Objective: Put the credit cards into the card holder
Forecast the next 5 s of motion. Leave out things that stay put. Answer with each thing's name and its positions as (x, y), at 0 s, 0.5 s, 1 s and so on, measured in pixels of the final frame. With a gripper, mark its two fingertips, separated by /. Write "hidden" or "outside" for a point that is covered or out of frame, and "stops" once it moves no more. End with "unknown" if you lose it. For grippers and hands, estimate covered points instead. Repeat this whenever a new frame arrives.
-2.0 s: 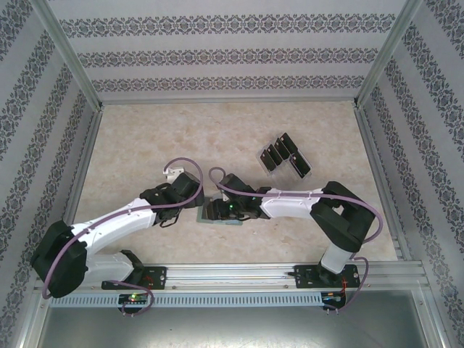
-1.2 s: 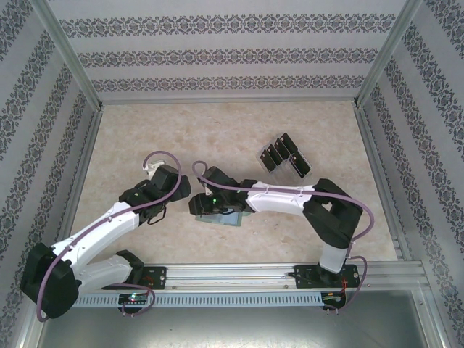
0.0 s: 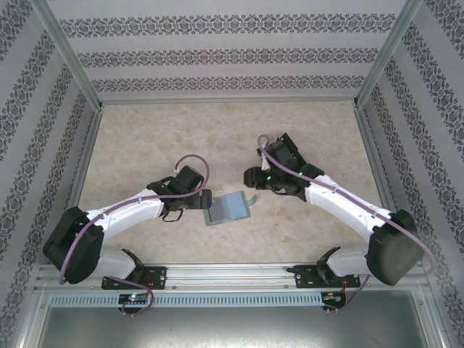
black credit card: hidden (268, 160) (268, 160) (268, 161) (266, 167) (261, 174) (244, 190) (234, 199) (227, 204) stops
robot's left gripper: (181, 199)/(206, 199) (181, 198)/(206, 199) (181, 198)/(206, 199) (181, 198)/(206, 199) (181, 198)/(207, 199) (189, 200)/(214, 204) (186, 207)/(210, 214) (182, 206)/(207, 212) (180, 206)/(205, 213) (179, 206)/(204, 212) (176, 202)/(202, 208)
robot's right gripper: (246, 179)/(255, 180) (283, 173)/(291, 171) (291, 173)/(297, 171) (293, 173)/(294, 173) (290, 163)/(290, 163) (259, 185)/(260, 185) (247, 197)/(247, 197) (234, 204)/(234, 204) (230, 205)/(230, 205) stops

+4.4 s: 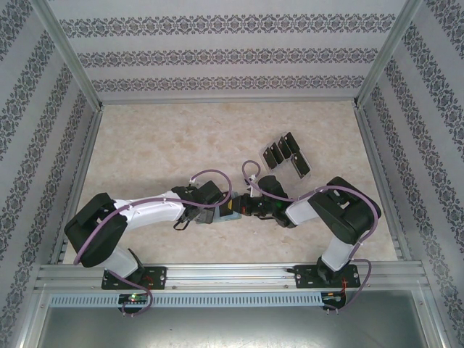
robot's left gripper: (180, 206)/(205, 213) (177, 202)/(202, 208) (174, 202)/(199, 207) (173, 203)/(198, 207) (172, 202)/(197, 207) (177, 202)/(203, 206) (173, 204)/(199, 209) stops

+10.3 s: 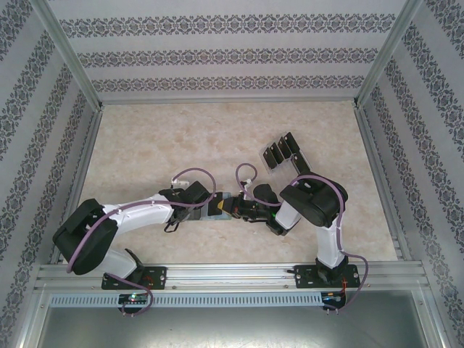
robot's right gripper: (219, 206)/(219, 206) (217, 204)/(217, 204) (215, 205)/(215, 205) (214, 207)/(214, 207) (215, 207)/(215, 208) (214, 208)/(215, 208) (214, 208)/(214, 208) (215, 209)/(215, 209) (212, 208)/(212, 208) (207, 205)/(212, 210) (221, 211)/(224, 212)

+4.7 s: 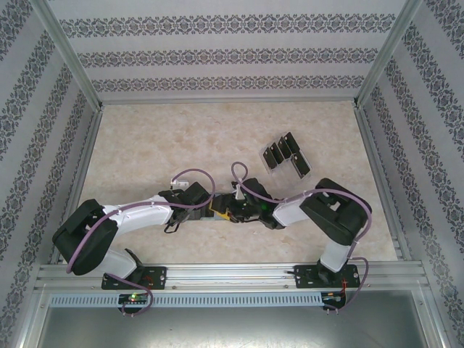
green card holder wallet: (208, 207) (208, 207) (208, 207) (209, 207) (209, 207) (208, 207) (208, 207) (208, 207) (208, 207) (208, 207) (218, 205)
black credit card: (207, 206) (208, 207) (208, 207) (208, 207) (207, 207) (206, 207) (201, 208) (198, 208) (198, 208) (198, 208) hidden
robot's left gripper: (166, 208)/(191, 208) (169, 205)/(196, 206) (186, 199)/(211, 203) (190, 202)/(215, 206) (184, 204)/(209, 207) (180, 204)/(205, 206) (174, 194)/(199, 191) (177, 203)/(199, 198) (178, 203)/(200, 198) (182, 203)/(203, 197) (203, 191)/(222, 186)
robot's right gripper: (210, 207)/(217, 213) (223, 212)/(223, 212) (225, 213)/(226, 213) (225, 213)/(226, 213) (225, 212)/(225, 213) (225, 212)/(225, 212) (223, 199)/(229, 201) (232, 196)/(243, 197) (236, 198)/(237, 198) stops

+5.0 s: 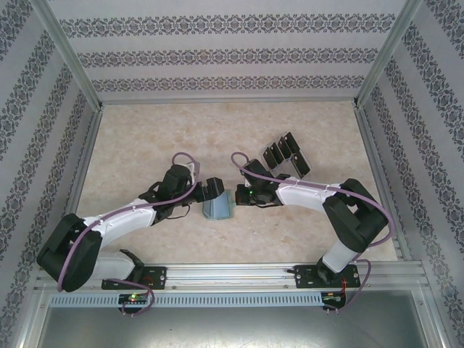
robot's left gripper: (204, 191)/(223, 186) (225, 192)/(244, 188) (226, 189)/(245, 183) (222, 188)/(241, 181) (220, 183)/(240, 175) (207, 165)/(229, 157) (184, 188)/(208, 187) (187, 207)/(209, 209) (189, 212)/(211, 214) stops
robot's right gripper: (238, 199)/(238, 199) (244, 199)/(252, 200) (241, 206)/(241, 206) (229, 204)/(229, 204) (229, 209)/(229, 209) (230, 215)/(230, 215) (228, 215)/(228, 215) (228, 215)/(228, 215) (227, 215)/(227, 215) (227, 214)/(227, 214) (236, 177)/(243, 179)

